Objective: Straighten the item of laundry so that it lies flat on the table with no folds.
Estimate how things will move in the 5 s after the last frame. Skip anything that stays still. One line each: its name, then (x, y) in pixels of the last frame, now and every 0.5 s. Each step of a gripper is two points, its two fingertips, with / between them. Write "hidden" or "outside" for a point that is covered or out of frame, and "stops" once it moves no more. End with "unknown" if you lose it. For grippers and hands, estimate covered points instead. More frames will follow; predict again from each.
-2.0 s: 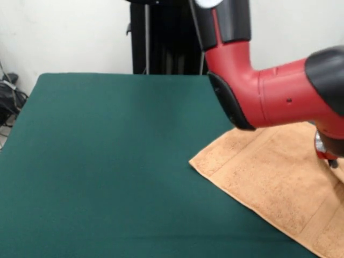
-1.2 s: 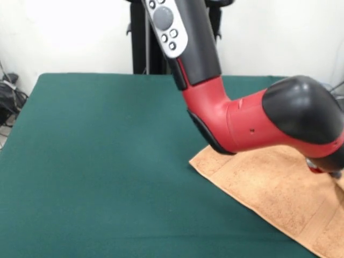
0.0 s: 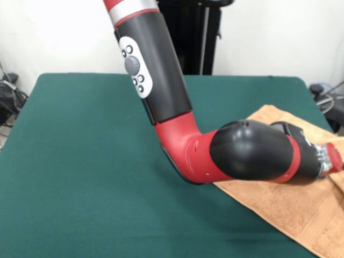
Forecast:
gripper: outside/(329, 178) outside/(329, 178) outside/(332, 178) outside/(337, 179) outside outside outside outside outside outside outside

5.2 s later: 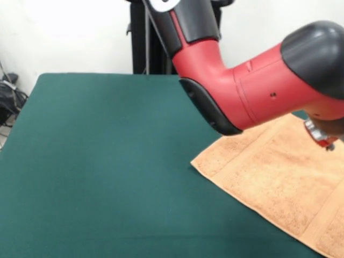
gripper: outside/(340, 148) (338, 149)/(317, 161) (321, 158)/(300, 169) (299, 159)/(278, 169) (284, 161)/(264, 171) (275, 163)/(254, 173) (268, 165)/(247, 175) (264, 167)/(244, 178) (257, 167)/(239, 178) (250, 169)/(232, 180) (244, 170)/(225, 181)

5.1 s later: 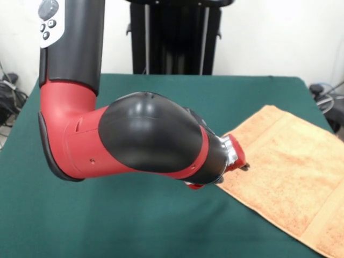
gripper: (244, 170)/(225, 181) (236, 171)/(217, 182) (226, 174)/(207, 184) (213, 172)/(194, 182) (198, 166)/(179, 177) (202, 165)/(184, 175) (214, 167)/(197, 178) (223, 169)/(207, 179) (221, 170)/(205, 179) (213, 172)/(196, 182) (206, 171)/(190, 183)

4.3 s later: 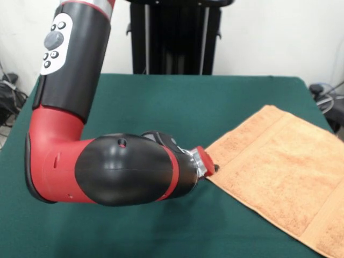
gripper: (213, 171)/(197, 182) (207, 171)/(191, 183) (205, 167)/(188, 179) (203, 180)/(186, 192) (206, 169)/(190, 181) (198, 140)/(182, 154) (190, 133)/(174, 147) (191, 134)/(175, 147) (192, 144)/(176, 157) (192, 152)/(176, 165) (192, 152)/(176, 165)

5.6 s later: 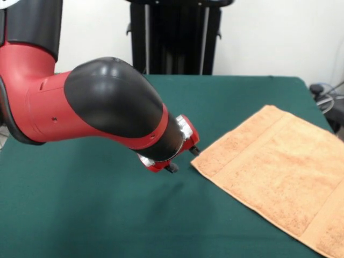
gripper: (195, 155)/(179, 168) (201, 155)/(185, 168) (206, 150)/(190, 163) (207, 149)/(192, 162) (208, 151)/(194, 164) (209, 153)/(194, 166) (208, 154)/(194, 166) (208, 154)/(193, 166) (207, 155)/(192, 168) (202, 162)/(186, 175) (199, 165)/(183, 177)

